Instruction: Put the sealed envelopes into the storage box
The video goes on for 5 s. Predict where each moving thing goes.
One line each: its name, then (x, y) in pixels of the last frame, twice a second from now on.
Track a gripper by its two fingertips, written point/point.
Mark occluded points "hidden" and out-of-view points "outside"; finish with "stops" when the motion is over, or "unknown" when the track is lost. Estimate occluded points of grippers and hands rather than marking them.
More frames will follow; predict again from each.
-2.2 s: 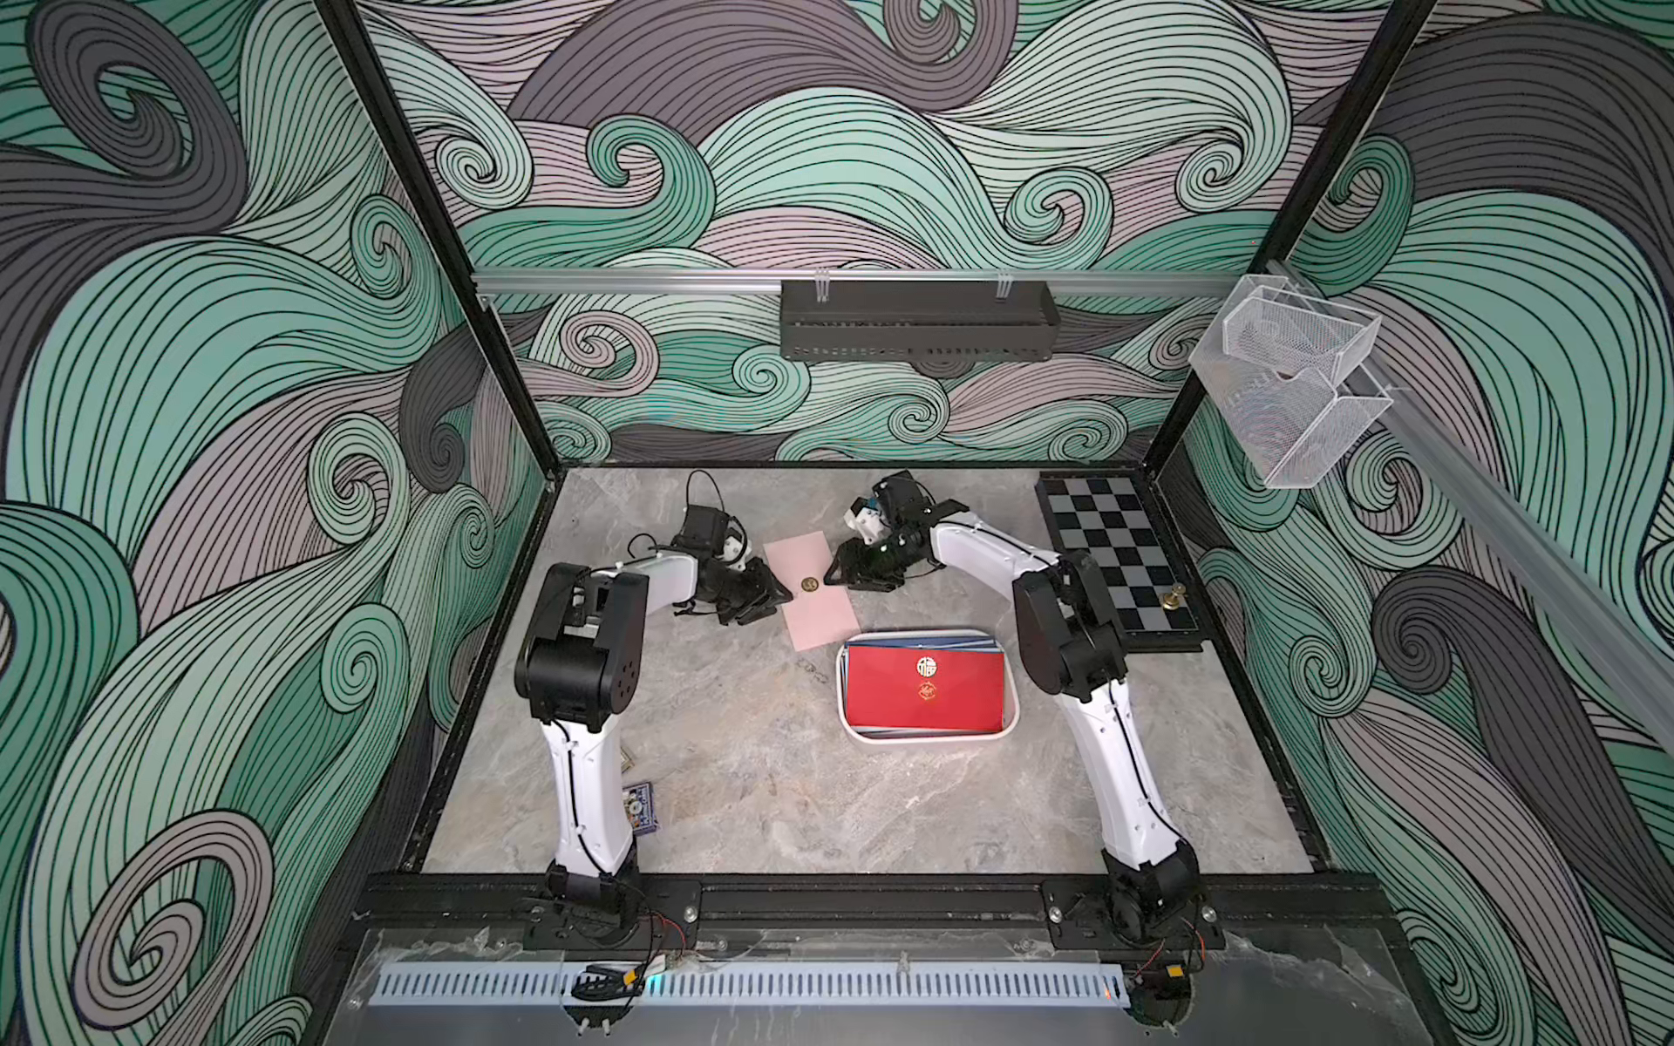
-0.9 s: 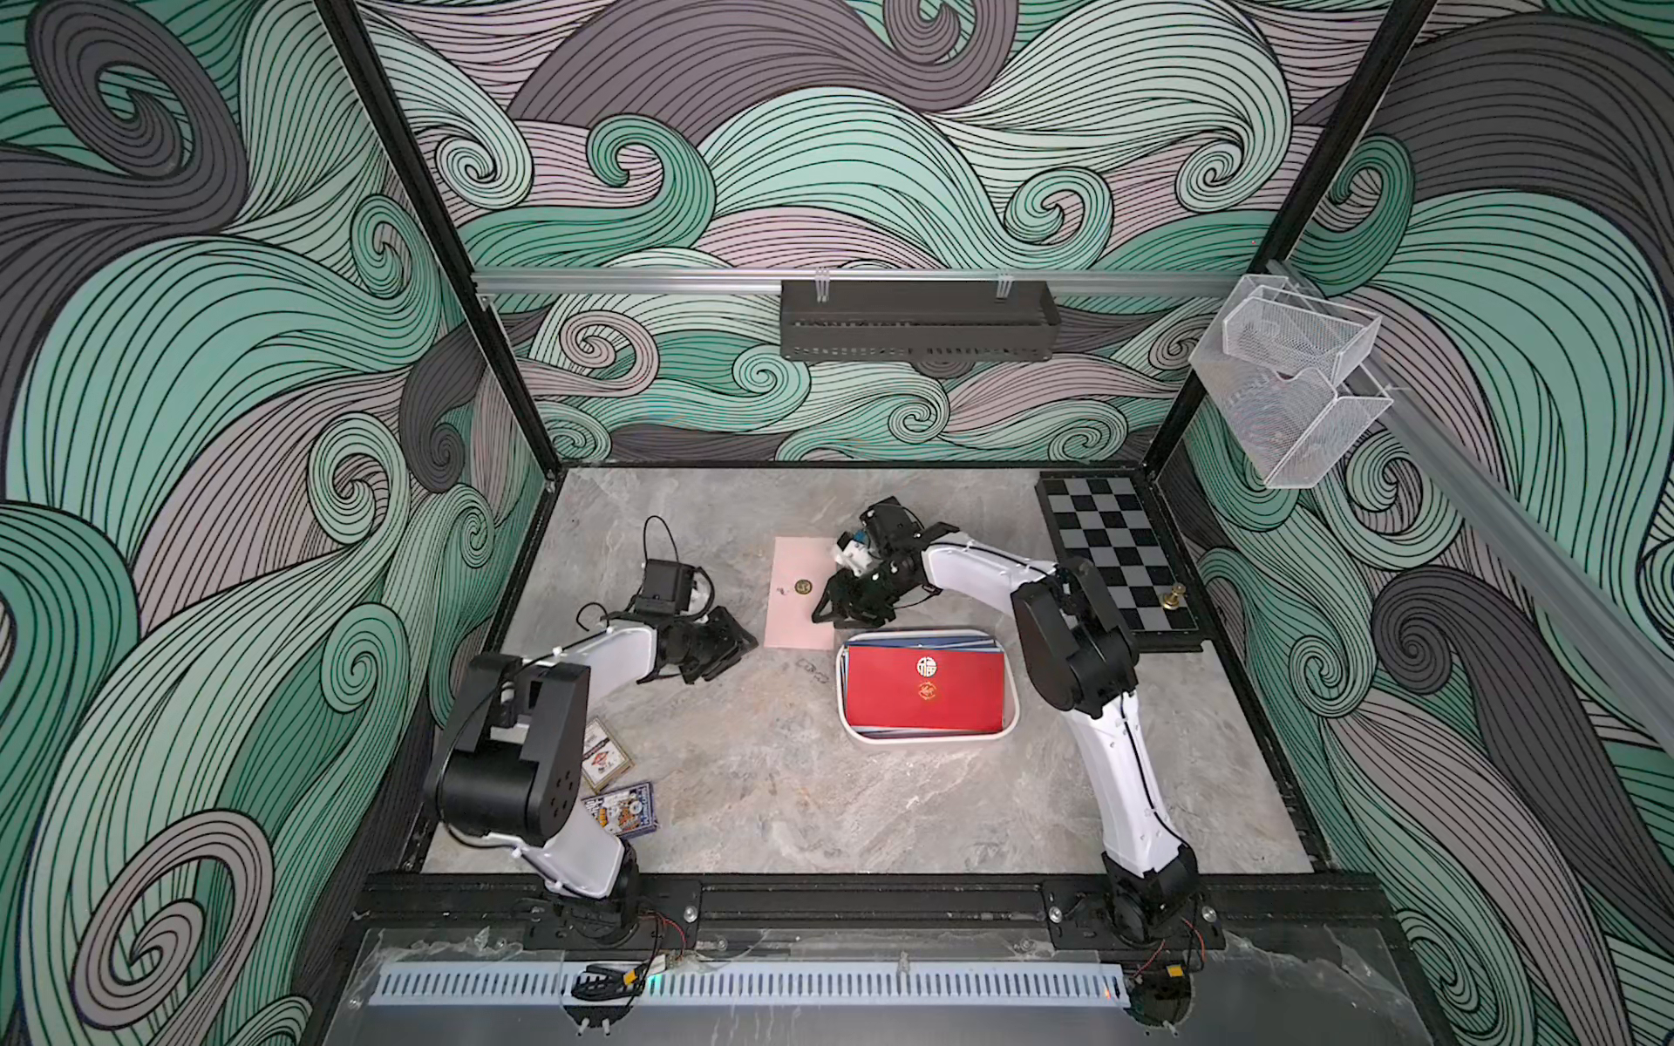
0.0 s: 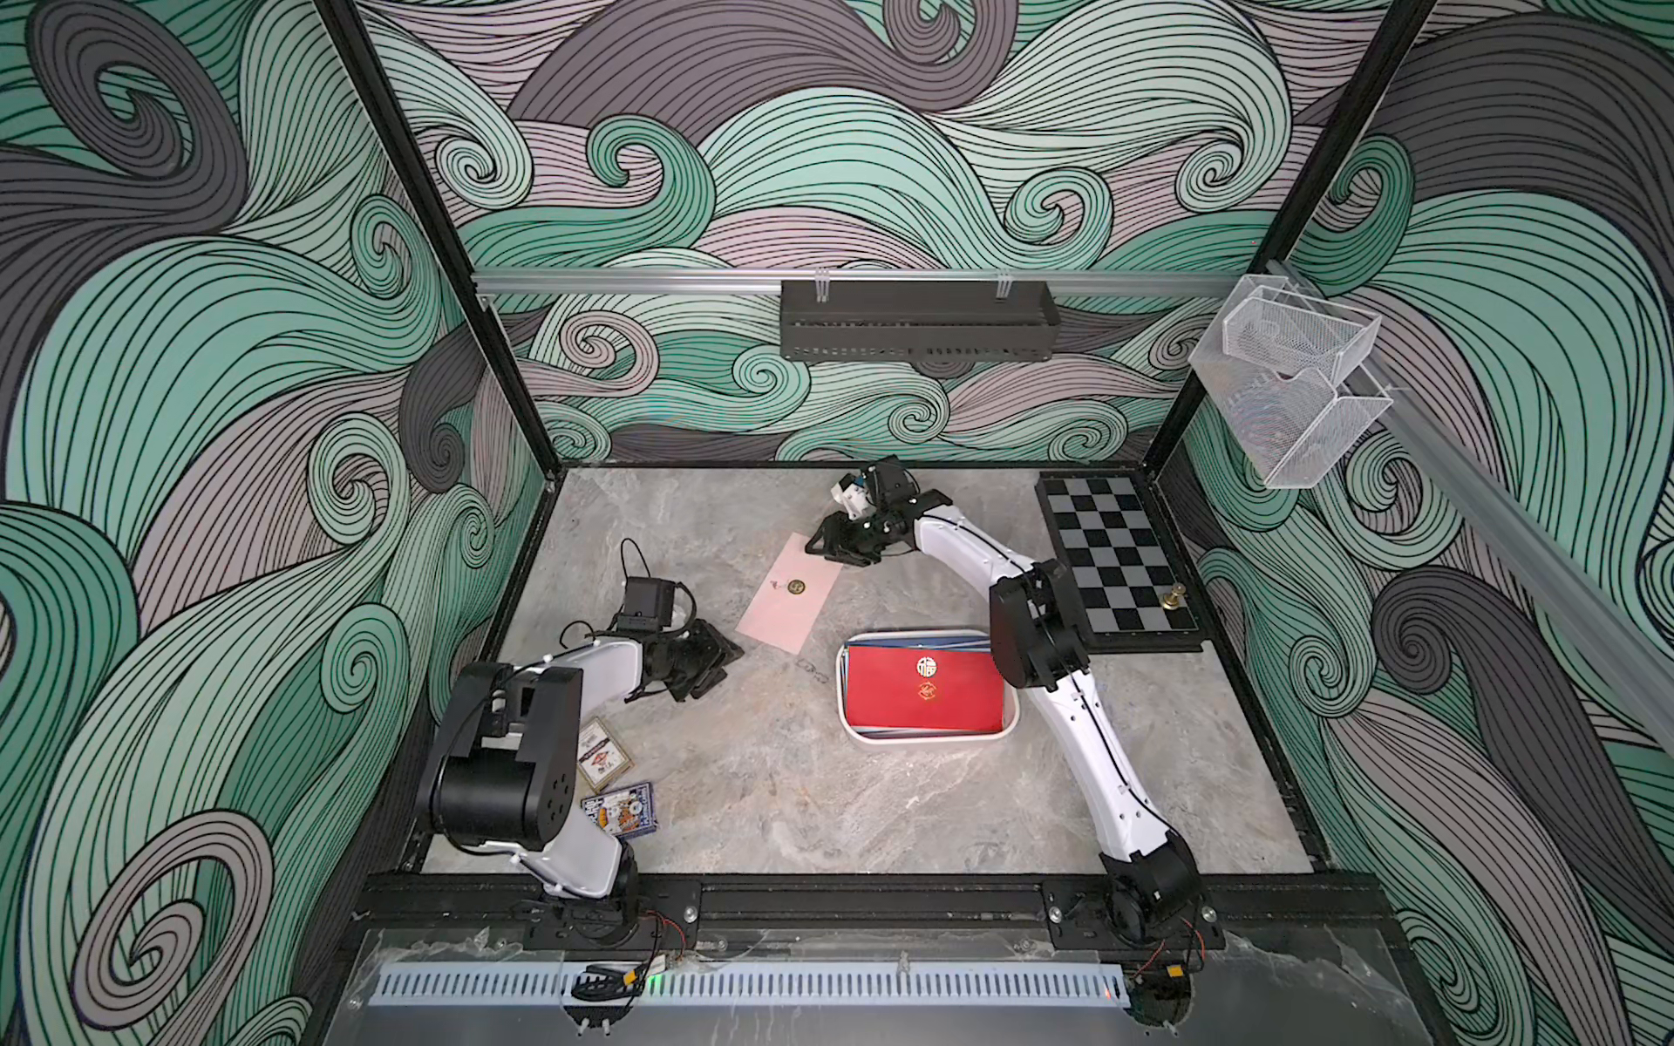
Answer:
pink envelope with gold seal: (790, 594) (794, 601) (803, 602) (802, 604) (799, 605) (797, 607) (806, 598) (819, 587) (834, 617) (832, 655) (828, 668)
left gripper: (725, 675)/(743, 651) (731, 654)/(751, 630) (730, 635)/(751, 614) (734, 625)/(755, 604) (733, 624)/(754, 603) (735, 622)/(756, 599) (731, 615)/(751, 593) (735, 598)/(751, 579) (773, 617)/(785, 602) (797, 670)/(813, 656) (791, 657)/(809, 643)
right gripper: (806, 547)/(827, 557) (830, 560)/(851, 569) (859, 558)/(880, 568) (838, 565)/(859, 574) (832, 556)/(852, 571) (825, 561)/(850, 580) (832, 571)/(863, 588) (849, 566)/(859, 576) (872, 599)/(881, 609) (868, 636)/(879, 646) (869, 649)/(880, 657)

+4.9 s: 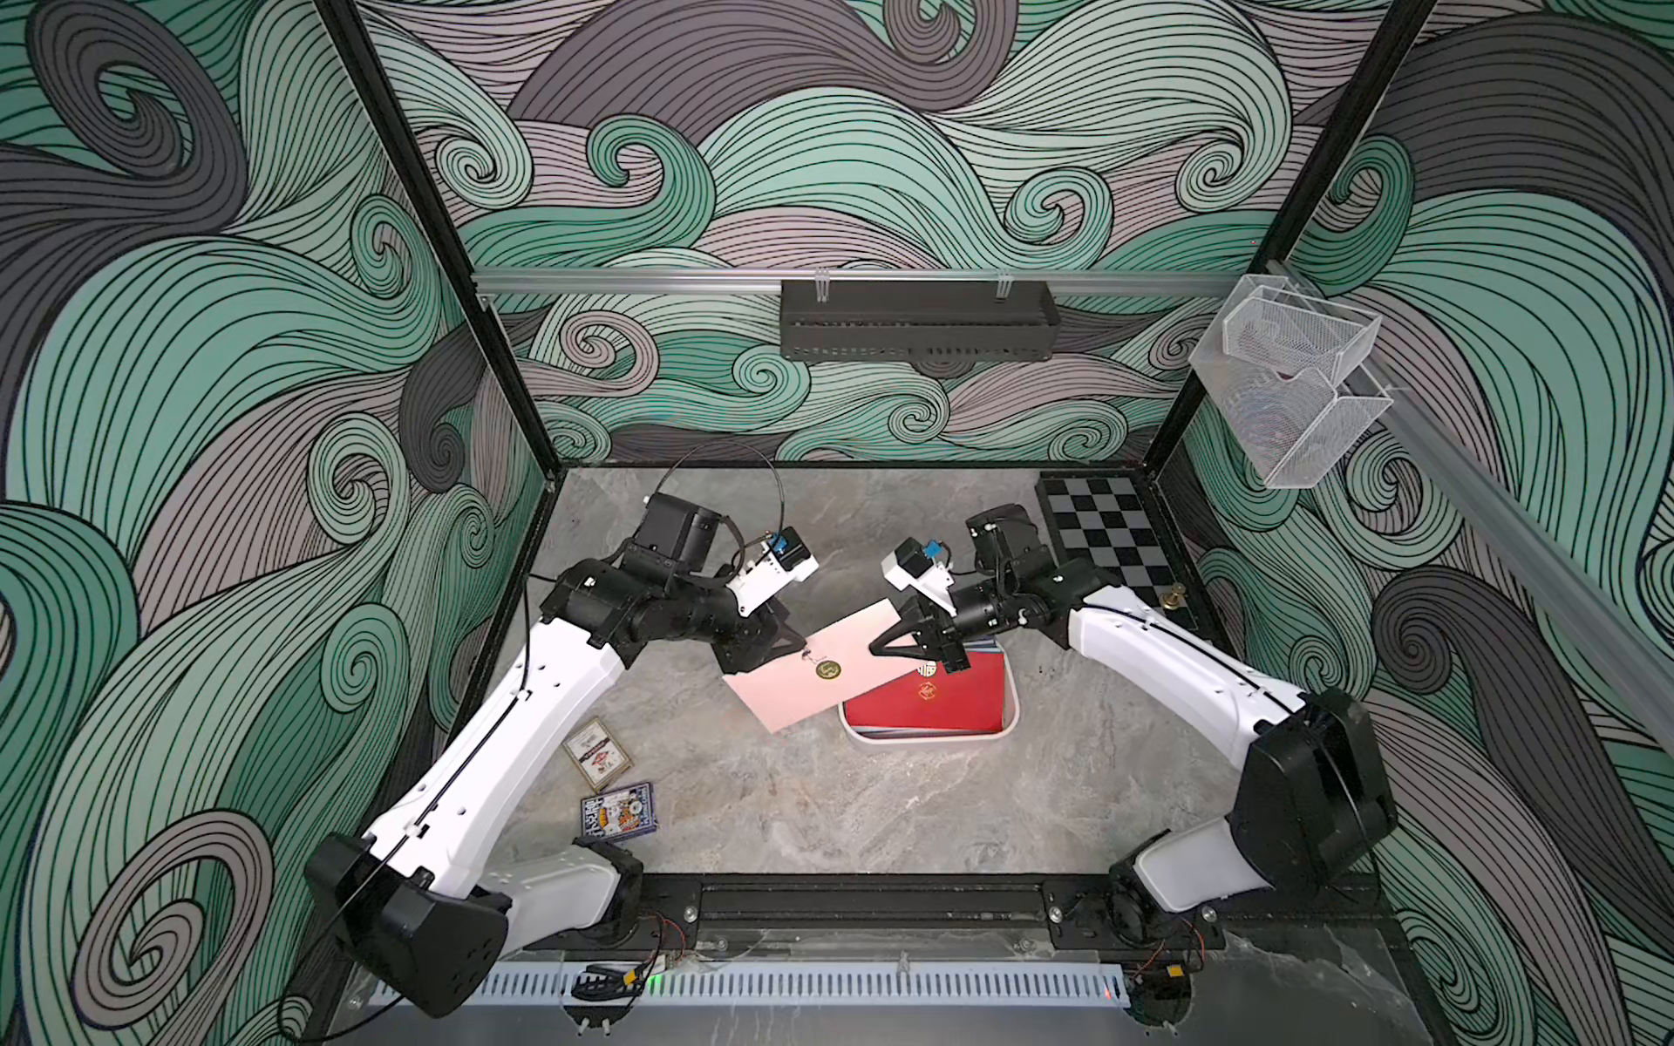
pink envelope with gold seal: (827, 664) (832, 677) (827, 675) (834, 662) (921, 635) (926, 657) (928, 675) (926, 685) stops
left gripper: (787, 656)/(806, 641) (800, 659)/(819, 649) (798, 675)/(813, 664) (803, 664)/(819, 656) (902, 628)/(913, 622) (912, 647)/(923, 642) (917, 664)/(929, 658) (916, 668)/(931, 662) (889, 663)/(907, 652) (809, 650)/(826, 632) (751, 641)/(767, 618)
right gripper: (868, 646)/(879, 654) (871, 656)/(882, 664) (868, 651)/(879, 662) (868, 651)/(879, 662) (1023, 604)/(1041, 633) (1028, 609)/(1046, 638) (1030, 612)/(1048, 641) (1024, 610)/(1043, 641) (987, 611)/(1008, 641) (898, 624)/(917, 650) (831, 634)/(849, 658)

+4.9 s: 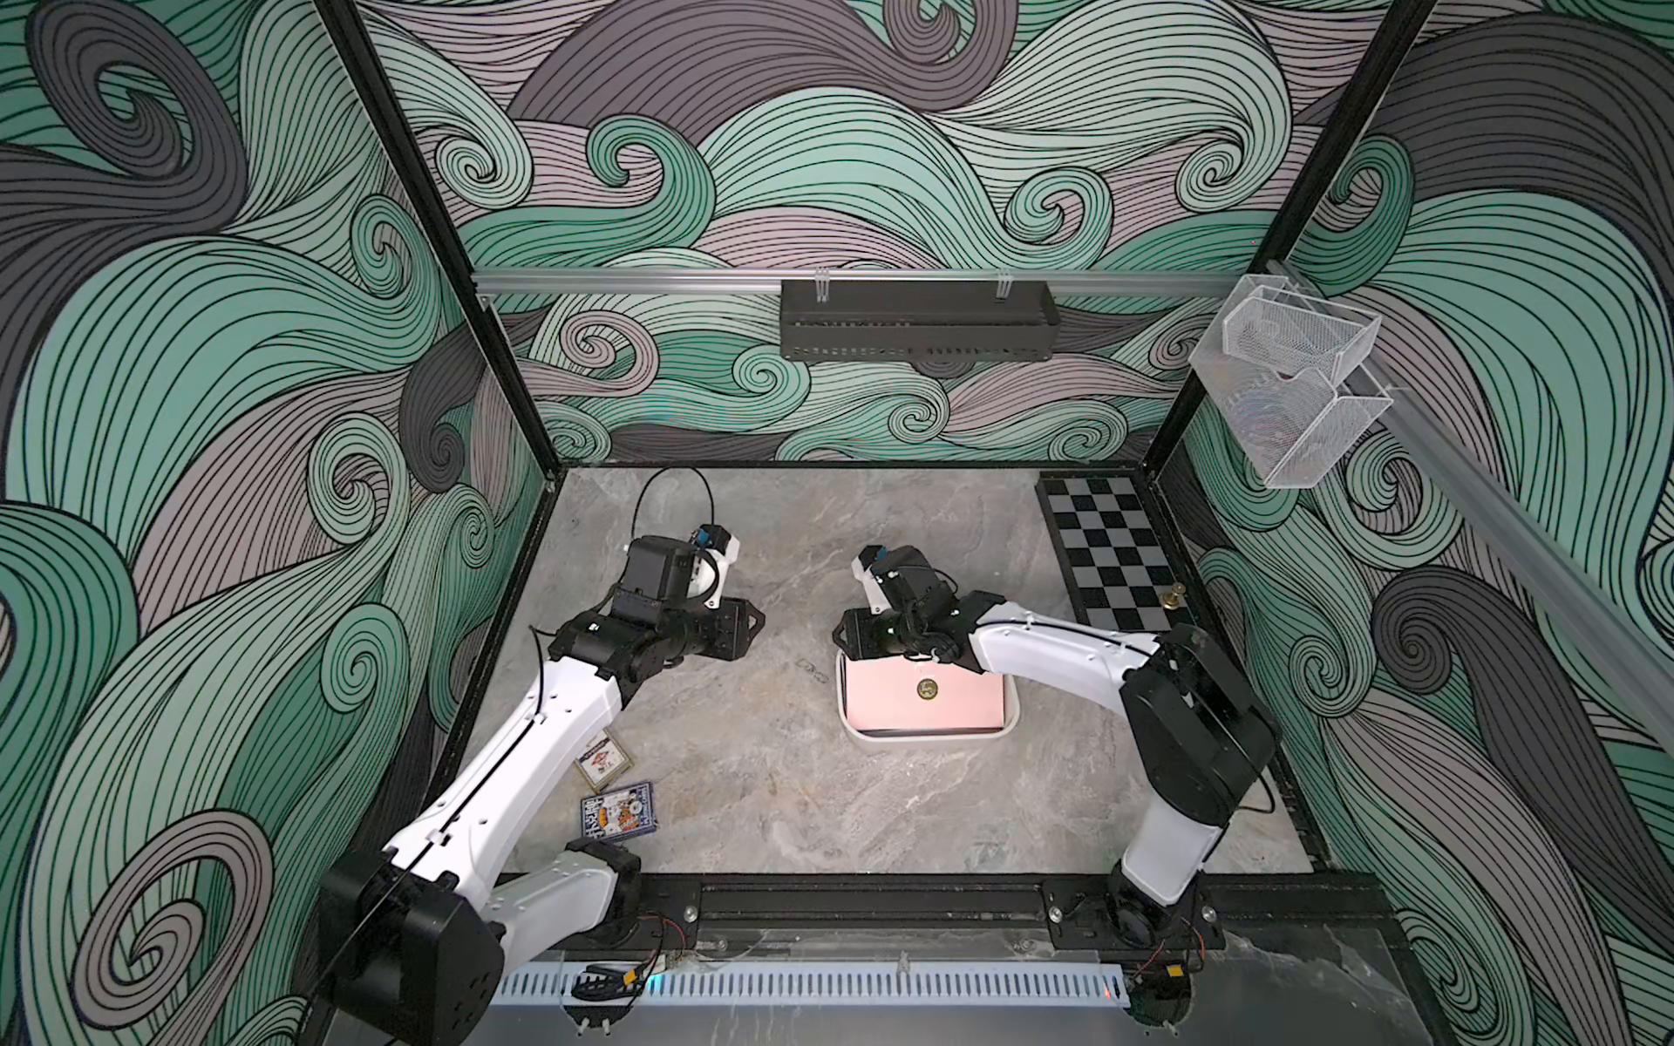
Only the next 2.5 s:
left gripper: (751, 641)/(766, 617) (753, 641)/(769, 620) (725, 659)/(722, 615) (709, 681)/(711, 638) (700, 660)/(700, 618) (698, 645)/(695, 603)
right gripper: (832, 633)/(850, 656) (827, 638)/(845, 664) (892, 596)/(910, 635) (1012, 627)/(1013, 666) (1038, 620)/(1033, 657) (1031, 601)/(1028, 643)

